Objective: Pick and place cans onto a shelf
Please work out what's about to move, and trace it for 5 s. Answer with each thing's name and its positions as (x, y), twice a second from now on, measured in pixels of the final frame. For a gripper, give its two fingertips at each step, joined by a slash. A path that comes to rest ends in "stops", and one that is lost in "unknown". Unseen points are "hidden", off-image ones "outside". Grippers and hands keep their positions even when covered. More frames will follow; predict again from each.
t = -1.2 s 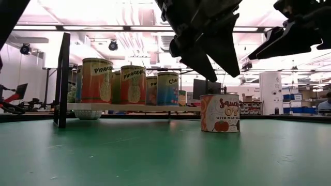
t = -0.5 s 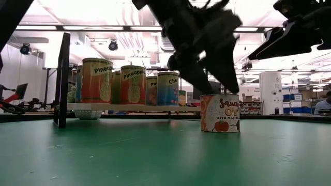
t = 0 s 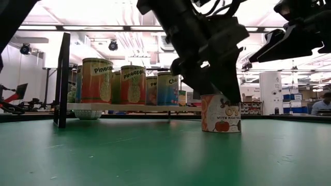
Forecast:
white and orange Saucy O's can: (221, 113) (216, 101) (205, 62) (196, 79) (195, 86) (194, 92) (192, 97) (188, 98) stops
robot's left gripper: (215, 101)/(235, 102) (211, 92)/(227, 91) (197, 56)/(210, 53) (192, 73)/(205, 74) (192, 79)/(205, 82) (189, 80)/(202, 86) (186, 80)/(199, 87) (179, 80)/(192, 88) (188, 69)/(198, 74) (192, 79)/(192, 79) (202, 51)/(202, 51)
robot's right gripper: (259, 59)/(251, 60) (259, 60)/(251, 60) (261, 60)/(252, 61) (261, 61)/(252, 61) (261, 62)/(253, 61) (262, 62)/(253, 62) (262, 62)/(253, 62) (262, 62)/(253, 62) (262, 62)/(253, 62) (262, 63)/(253, 62) (263, 65)/(254, 64)

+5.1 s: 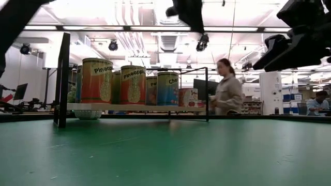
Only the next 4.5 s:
robot's left gripper: (203, 35)/(203, 35) outside (100, 4)/(100, 4) (85, 20)/(85, 20) (77, 18)/(77, 18) (77, 22)/(77, 22) stops
robot's right gripper: (266, 68)/(255, 67) (267, 39)/(253, 42) (263, 18)/(256, 20) (263, 35)/(259, 35) (262, 35)/(259, 36) (261, 38)/(257, 40) stops

